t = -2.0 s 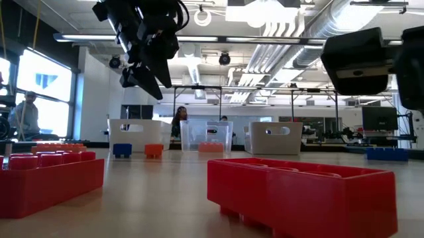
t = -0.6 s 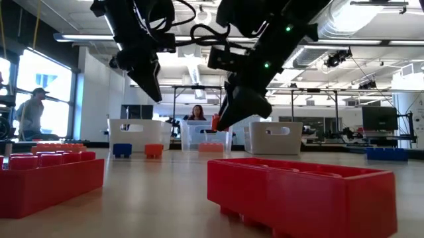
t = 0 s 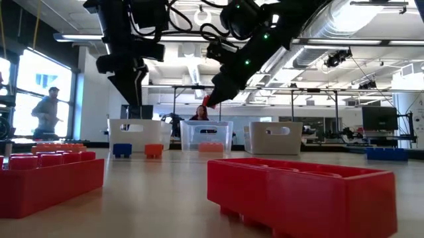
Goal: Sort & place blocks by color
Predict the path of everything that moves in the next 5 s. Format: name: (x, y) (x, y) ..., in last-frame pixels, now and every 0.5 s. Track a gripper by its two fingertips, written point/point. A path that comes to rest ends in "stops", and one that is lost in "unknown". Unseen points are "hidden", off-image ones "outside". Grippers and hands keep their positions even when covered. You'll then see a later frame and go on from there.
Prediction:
small orange block: (208, 102) (211, 99) (215, 113) (218, 125) (218, 126) (211, 139) stops
small blue block: (122, 150) (122, 150) (122, 150) (122, 150) (122, 150) (122, 150) (122, 150) (123, 148) (127, 143) (130, 139) (143, 112)
robot's left gripper: (140, 105)/(137, 108) (143, 105)/(140, 108) (140, 106)/(136, 107) (142, 105)/(134, 107) (146, 105)/(131, 108) (143, 106)/(125, 109) (141, 118)/(122, 123) (138, 137)/(119, 141) (136, 150)/(116, 154) (128, 152)/(122, 153) (142, 118)/(138, 119)
robot's right gripper: (207, 105)/(210, 102) (208, 98)/(213, 98) (209, 112)/(214, 113) (211, 124)/(217, 125) (211, 125)/(216, 127) (207, 120)/(218, 123) (208, 103)/(218, 108) (210, 105)/(220, 110) (210, 106)/(220, 110) (213, 102)/(223, 107) (214, 84)/(222, 91)

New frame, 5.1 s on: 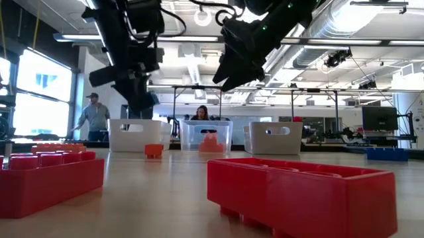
small blue block: (148, 100) (146, 100) (136, 120) (135, 129) hidden hidden hidden hidden hidden hidden hidden
robot's left gripper: (146, 107)/(143, 109) (140, 102)/(140, 104) (134, 116)/(135, 118) (135, 122)/(137, 124) (135, 113)/(139, 116) (137, 102)/(140, 102) (134, 91)/(136, 89) (133, 90)/(135, 87) (134, 90)/(137, 88) (139, 89)/(143, 86) (139, 89)/(143, 86)
robot's right gripper: (214, 82)/(222, 90) (214, 70)/(219, 81) (214, 64)/(221, 78) (223, 50)/(231, 72) outside/(222, 35) outside outside outside/(237, 3) outside/(260, 35) (242, 15)/(253, 51) (256, 74)/(276, 100)

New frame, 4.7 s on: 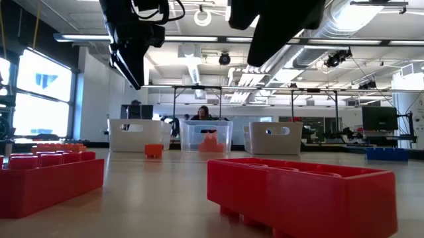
long red block: (299, 198) (299, 198) (299, 198) (299, 198) (287, 167) (272, 129) (257, 90) (248, 84) (241, 84) (245, 77) (259, 82)
robot's left gripper: (139, 89)/(143, 86) (139, 89)/(143, 87) (139, 89)/(144, 87) (139, 89)/(144, 87) (139, 88)/(143, 87) (138, 89)/(140, 88) (134, 92)/(131, 92) (121, 92)/(116, 92) (92, 112)/(85, 114) (85, 115)/(76, 115) (79, 115)/(68, 114)
robot's right gripper: (243, 31)/(257, 65) (275, 107)/(294, 121) (253, 83)/(284, 113) (243, 175)/(279, 177) (239, 214)/(274, 200) (237, 183)/(252, 179) (230, 102)/(239, 100) (234, 92)/(239, 87) (230, 94)/(234, 90) (235, 86)/(238, 82) (251, 88)/(254, 87)

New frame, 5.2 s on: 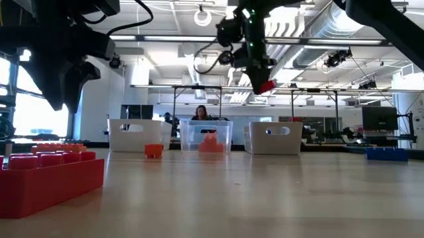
long red block: (266, 87) (268, 107) (270, 117) (271, 126) (272, 134) stops
long orange block: (59, 151) (59, 151) (59, 151) (59, 151) (59, 151) (59, 151) (59, 151) (68, 145) (97, 129) (136, 110) (161, 94)
robot's left gripper: (77, 115)/(67, 114) (78, 115)/(66, 114) (74, 115)/(58, 113) (77, 113)/(59, 110) (81, 127)/(64, 130) (82, 141)/(68, 146) (75, 155)/(63, 161) (76, 155)/(70, 158) (108, 130)/(105, 131) (150, 108)/(150, 107) (161, 103)/(162, 102)
robot's right gripper: (258, 94)/(261, 93) (261, 113)/(264, 113) (259, 127)/(264, 128) (261, 129)/(267, 130) (258, 104)/(264, 105) (253, 80)/(258, 82) (250, 65)/(255, 67) (247, 54)/(249, 57) (247, 54)/(249, 56) (247, 53)/(249, 55) (271, 54)/(271, 56)

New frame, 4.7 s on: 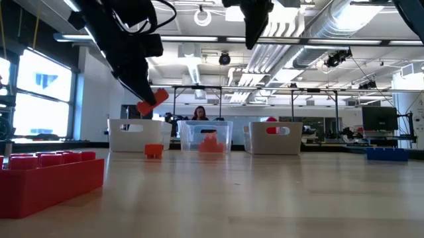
long orange block: (152, 102) (167, 88) (181, 74) (194, 73) (200, 89) (201, 104) (203, 119) (203, 130) (203, 146) stops
robot's left gripper: (155, 106)/(156, 105) (172, 95)/(173, 94) (186, 75)/(189, 74) (194, 71)/(197, 70) (202, 88)/(205, 88) (203, 108)/(206, 108) (201, 118)/(204, 119) (201, 118)/(205, 119) (202, 101)/(207, 99) (203, 69)/(208, 65) (200, 72)/(204, 69)
robot's right gripper: (249, 48)/(250, 50) (280, 54)/(281, 56) (298, 76)/(302, 78) (304, 90)/(308, 90) (324, 94)/(328, 93) (341, 102)/(344, 101) (366, 127)/(368, 124) (379, 142)/(378, 138) (383, 148)/(382, 143) (373, 149)/(374, 144) (386, 162)/(385, 155)

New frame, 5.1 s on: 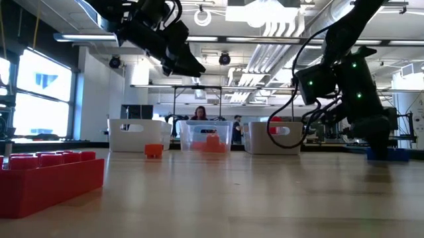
long blue block: (388, 154) (369, 149) (347, 122) (314, 98) (281, 73) (252, 49) (239, 31) (234, 25) (233, 24) (231, 17) (229, 10)
robot's left gripper: (199, 73)/(204, 70) (197, 77)/(201, 74) (196, 79)/(200, 76) (195, 80)/(199, 77) (206, 72)/(207, 68) (212, 66)/(212, 60) (222, 47)/(222, 39) (226, 37)/(227, 27) (227, 34)/(229, 23) (228, 31)/(230, 20) (230, 21)/(232, 11)
robot's right gripper: (386, 161)/(385, 156) (366, 153)/(367, 150) (342, 124)/(345, 124) (305, 93)/(309, 94) (270, 70)/(273, 74) (249, 45)/(250, 50) (236, 22)/(236, 28) (232, 21)/(233, 26) (230, 19)/(232, 24) (227, 7)/(229, 14) (225, 1)/(227, 9)

